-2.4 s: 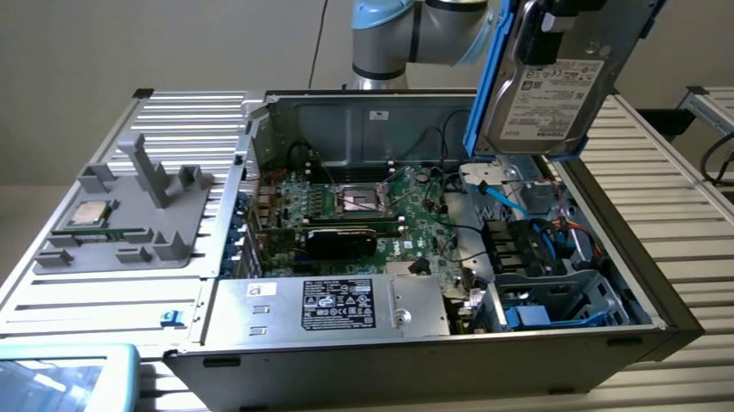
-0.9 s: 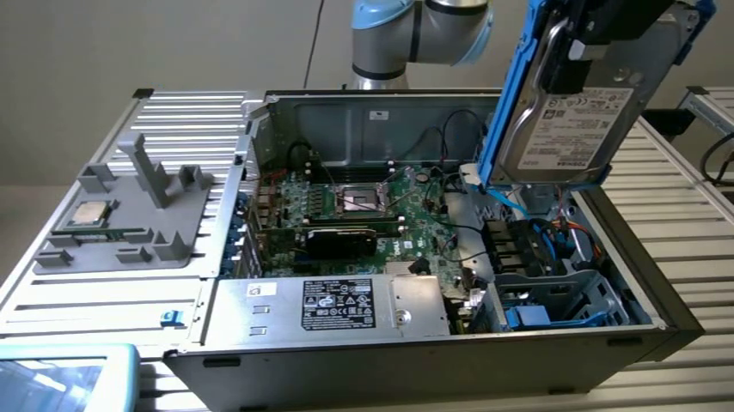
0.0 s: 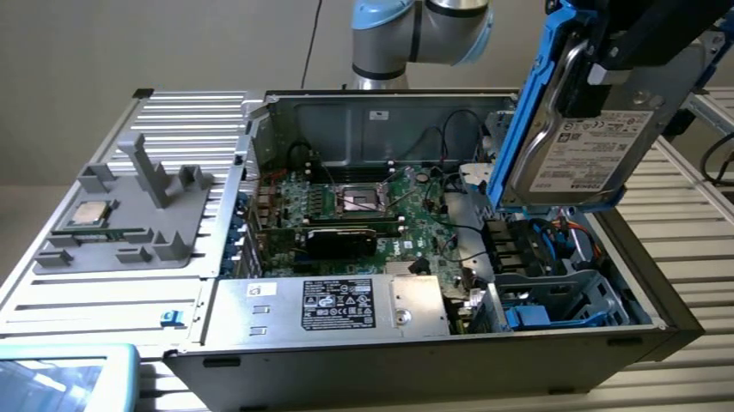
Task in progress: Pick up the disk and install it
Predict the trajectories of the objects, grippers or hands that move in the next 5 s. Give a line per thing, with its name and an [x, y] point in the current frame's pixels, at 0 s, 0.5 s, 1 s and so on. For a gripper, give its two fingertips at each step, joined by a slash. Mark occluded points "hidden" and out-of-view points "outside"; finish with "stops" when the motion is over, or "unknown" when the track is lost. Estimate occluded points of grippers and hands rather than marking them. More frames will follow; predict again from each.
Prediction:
hard disk in blue caddy: [601, 116] [612, 125] [622, 136] [632, 147] [634, 162] [634, 176] [633, 191] [630, 201] [626, 210] [623, 220] [618, 226]
gripper: [557, 91]/[575, 111] [565, 101]/[584, 122] [573, 111]/[594, 134] [582, 122]/[604, 146] [585, 136]/[606, 161] [586, 150]/[607, 176] [587, 165]/[608, 192] [589, 178]/[610, 206] [589, 189]/[609, 217] [587, 198]/[606, 226] [582, 207]/[600, 234]

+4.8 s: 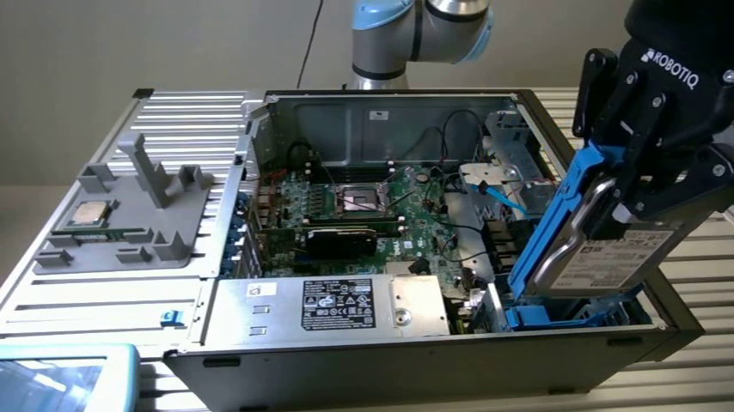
hard disk in blue caddy: [620, 225] [616, 226] [611, 226] [606, 226] [603, 223] [602, 225] [600, 228] [596, 231] stops
gripper: [584, 203]/[602, 231] [579, 211]/[597, 238] [573, 206]/[590, 233] [571, 206]/[587, 232] [570, 203]/[586, 229] [569, 204]/[585, 230] [568, 205]/[585, 231] [565, 210]/[581, 236] stops

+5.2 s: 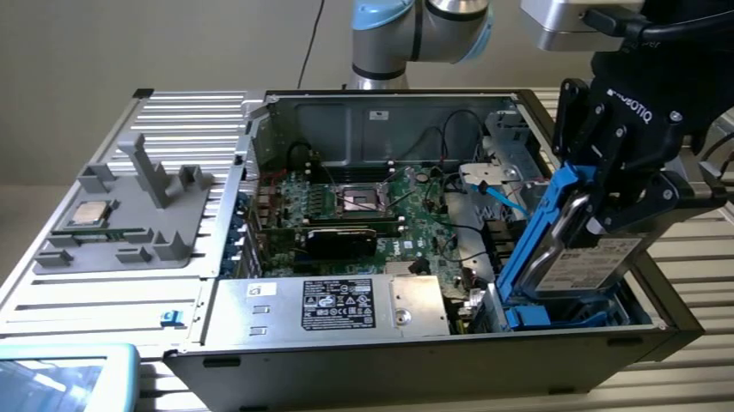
hard disk in blue caddy: [594, 235] [593, 235] [592, 236] [589, 238] [589, 239] [588, 242] [587, 245] [586, 246] [585, 249] stops
gripper: [563, 215]/[579, 240] [562, 214]/[578, 240] [561, 216]/[576, 242] [559, 219]/[575, 244] [559, 221]/[574, 246] [558, 223]/[573, 249] [556, 226]/[571, 252] [555, 229]/[569, 254] [553, 232]/[568, 257] [552, 234]/[566, 260] [550, 238]/[563, 263]

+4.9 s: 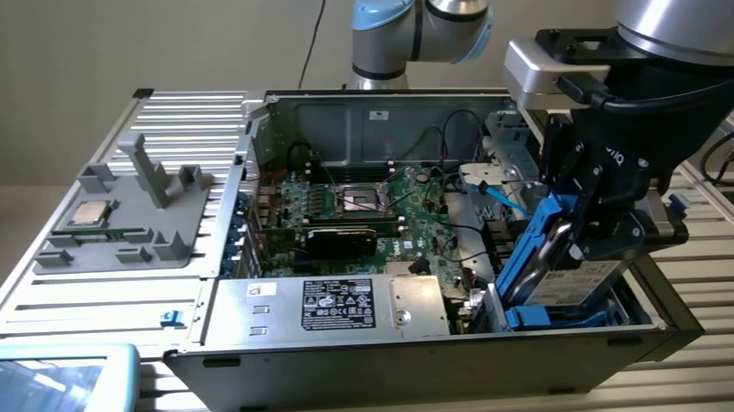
hard disk in blue caddy: [584, 253] [583, 255] [577, 263] [550, 298] [539, 311] stops
gripper: [550, 237]/[564, 262] [548, 240]/[562, 265] [547, 241]/[561, 266] [547, 241]/[562, 268] [547, 238]/[565, 270] [548, 237]/[566, 270] [548, 237]/[566, 270] [548, 237]/[566, 270] [549, 237]/[567, 270] [560, 234]/[579, 267] [563, 227]/[582, 259]

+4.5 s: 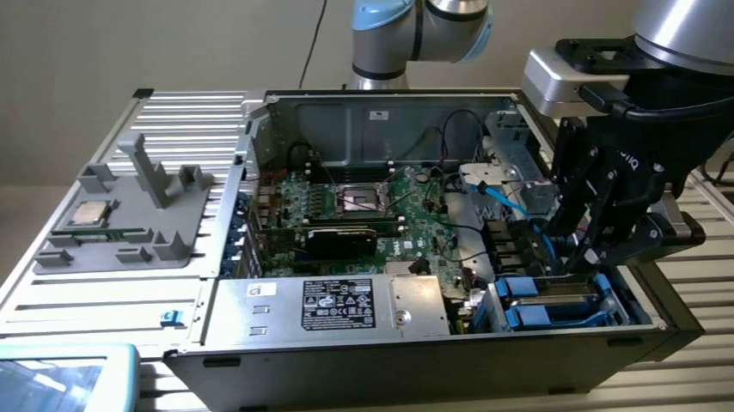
gripper: [560, 234]/[579, 267] [563, 227]/[582, 259] [563, 219]/[581, 249] [570, 213]/[589, 242] [584, 210]/[604, 239] [592, 207]/[613, 236] [589, 207]/[608, 236] [588, 210]/[603, 239] [585, 213]/[598, 241] [579, 215]/[590, 243] [572, 212]/[584, 240]

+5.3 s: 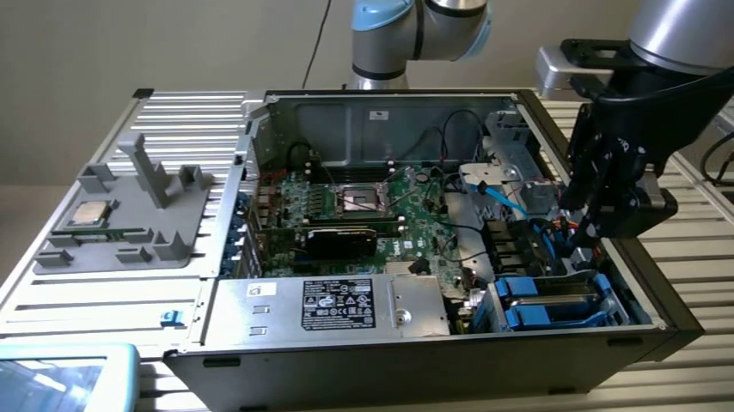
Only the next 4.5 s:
gripper: [571, 209]/[583, 240] [569, 209]/[580, 243] [567, 211]/[577, 244] [561, 212]/[570, 245] [563, 212]/[569, 245] [562, 214]/[566, 246] [557, 215]/[560, 248] [556, 220]/[558, 244] [556, 223]/[558, 242] [554, 216]/[555, 235]

